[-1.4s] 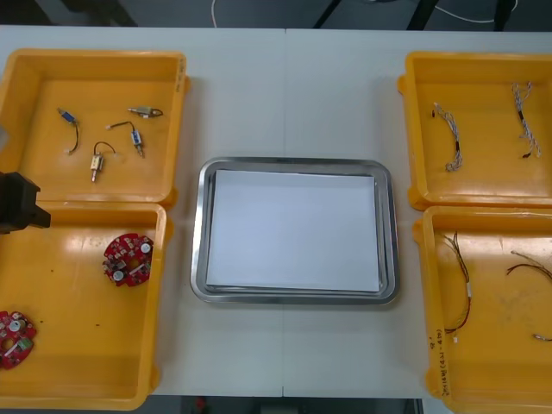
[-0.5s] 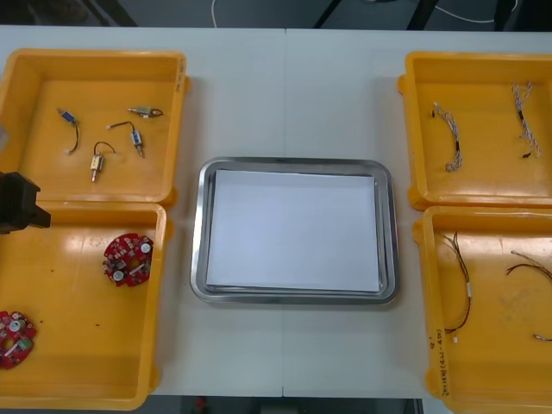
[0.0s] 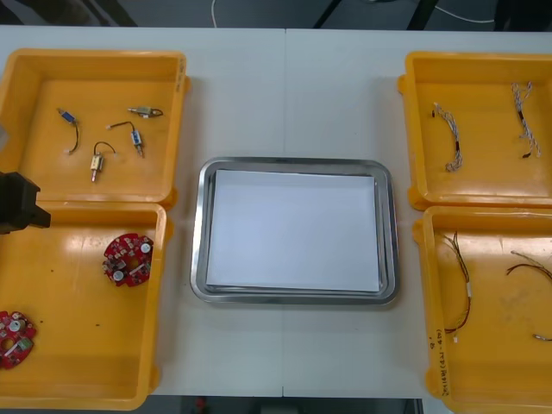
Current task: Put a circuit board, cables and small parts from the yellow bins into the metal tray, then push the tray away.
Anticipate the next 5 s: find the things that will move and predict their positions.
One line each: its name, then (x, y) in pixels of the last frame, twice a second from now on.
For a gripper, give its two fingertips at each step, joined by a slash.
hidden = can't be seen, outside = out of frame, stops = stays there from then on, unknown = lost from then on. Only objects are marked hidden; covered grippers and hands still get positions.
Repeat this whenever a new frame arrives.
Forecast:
robot's left gripper: (46, 224)/(12, 229) (46, 224)/(12, 229) (46, 224)/(12, 229) (46, 224)/(12, 229) (46, 224)/(12, 229) (46, 224)/(12, 229) (34, 234)/outside (29, 224)/outside outside outside outside

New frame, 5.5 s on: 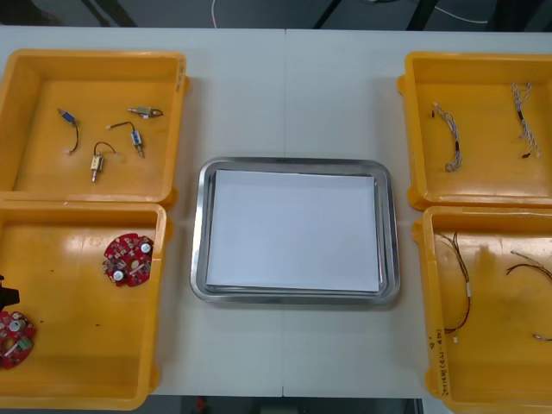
round red circuit board: (9, 340) (9, 340) (9, 340) (9, 340) (9, 340) (9, 339) (9, 338) (9, 338) (4, 341) (17, 324) (43, 307)
red and black cable: (545, 297) (545, 297) (545, 297) (545, 297) (545, 297) (545, 297) (545, 296) (541, 289) (550, 281) (550, 266) (548, 234)
robot's left gripper: (15, 297)/outside (18, 300)/outside (25, 305)/outside (34, 312)/(5, 323) (36, 315)/(7, 326) (38, 319)/(8, 329) (26, 323)/(18, 325) (26, 323)/(18, 326) (19, 326)/(11, 329) (33, 307)/(25, 310) (60, 286)/(52, 288)
robot's right gripper: outside outside outside (548, 297)/outside (541, 302)/outside (541, 302)/outside outside outside outside outside outside

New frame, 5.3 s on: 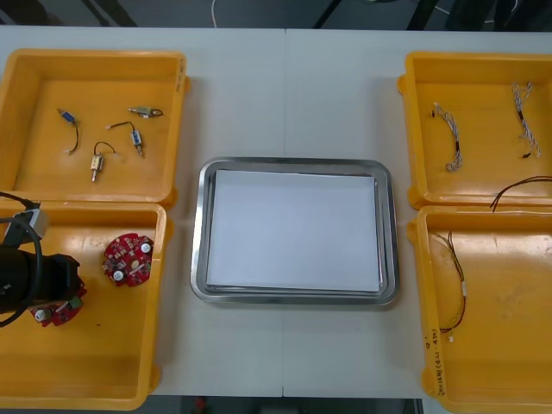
round red circuit board: (57, 298) (66, 303) (70, 300) stops
red and black cable: (547, 217) (529, 227) (525, 230) stops
robot's left gripper: (76, 285)/(68, 287) (85, 293)/(78, 295) (85, 289)/(77, 291) (93, 287)/(66, 291) (78, 283)/(49, 289) (73, 277)/(44, 293) (71, 277)/(41, 295) (72, 272)/(43, 290) (80, 274)/(53, 292) (95, 283)/(69, 300) (103, 292)/(77, 307)

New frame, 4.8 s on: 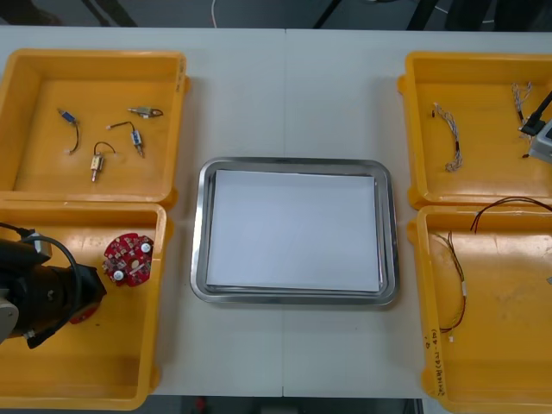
round red circuit board: (73, 297) (73, 297) (73, 295) (74, 293) (62, 300) (28, 289) (40, 267) (86, 246) (123, 230) (166, 215) hidden
robot's left gripper: (102, 291)/(76, 307) (103, 292)/(78, 307) (103, 293)/(80, 307) (93, 301)/(90, 303) (85, 305)/(82, 307) (49, 293)/(46, 295) (50, 281)/(47, 282) (100, 260)/(97, 261) (138, 254)/(135, 254) (178, 234)/(175, 234) (220, 239)/(217, 239)

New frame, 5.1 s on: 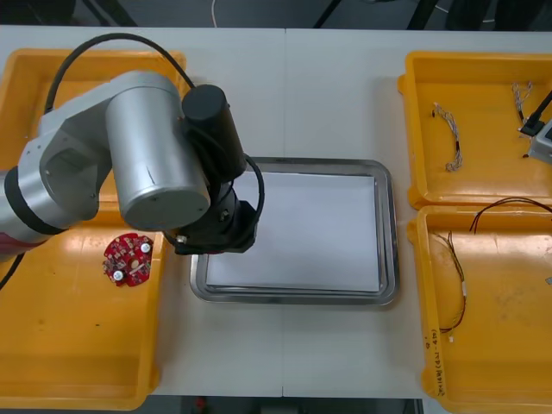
red and black cable: (524, 234) (524, 234) (524, 234) (524, 234) (524, 234) (524, 234) (524, 234) (525, 233) (507, 231) (450, 230) (382, 225)
robot's left gripper: (227, 243)/(224, 243) (241, 261)/(238, 261) (255, 270)/(252, 270) (265, 271)/(242, 273) (270, 270)/(241, 273) (262, 241)/(232, 248) (214, 198)/(184, 210) (149, 165)/(118, 176) (106, 142)/(74, 155) (83, 132)/(50, 139) (74, 120)/(43, 125)
robot's right gripper: outside outside outside outside outside outside outside outside (544, 214)/(544, 213) (477, 212)/(477, 211) (391, 202)/(391, 201)

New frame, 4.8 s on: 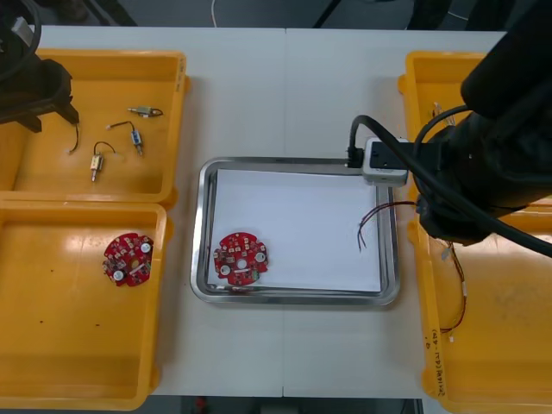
red and black cable: (406, 226) (346, 223) (342, 247) (330, 254) (318, 261) (313, 270) (318, 266) (320, 264) stops
robot's left gripper: (75, 122)/(44, 131) (73, 117)/(42, 122) (72, 119)/(43, 124) (80, 131)/(51, 136) (92, 144)/(65, 149) (108, 156)/(82, 160) (110, 167)/(85, 170) (113, 167)/(89, 169) (108, 169)/(97, 170) (106, 169)/(99, 170) (99, 168)/(92, 169)
robot's right gripper: (424, 208)/(424, 207) (355, 203)/(355, 202) (346, 231)/(346, 230) (328, 239)/(328, 238) (317, 247)/(317, 246) (320, 258)/(320, 258) (320, 261)/(322, 252) (317, 271)/(322, 244) (318, 271)/(322, 244) (328, 260)/(333, 231) (341, 239)/(348, 208)

